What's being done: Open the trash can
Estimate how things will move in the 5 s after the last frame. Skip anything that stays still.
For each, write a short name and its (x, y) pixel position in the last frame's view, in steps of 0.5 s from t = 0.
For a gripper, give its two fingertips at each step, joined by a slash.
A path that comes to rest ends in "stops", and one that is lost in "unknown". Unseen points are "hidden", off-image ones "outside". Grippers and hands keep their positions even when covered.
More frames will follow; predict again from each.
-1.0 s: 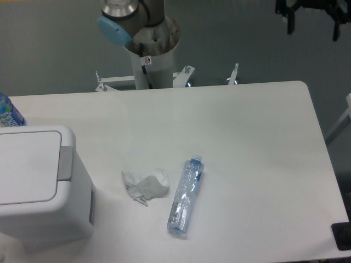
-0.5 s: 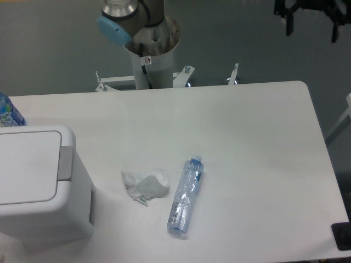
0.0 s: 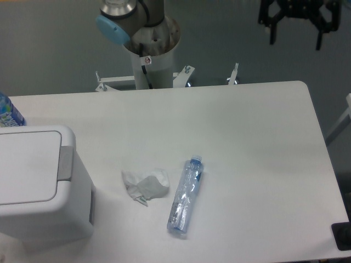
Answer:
gripper: (320, 45)/(276, 41) (273, 66)/(230, 62) (206, 110)/(163, 110) (169, 132)/(126, 135) (143, 152)/(100, 155) (129, 159)/(85, 162) (118, 160)/(73, 162) (115, 162)/(71, 164) (114, 162)/(70, 164) (115, 165)/(71, 166) (115, 162)/(69, 163)

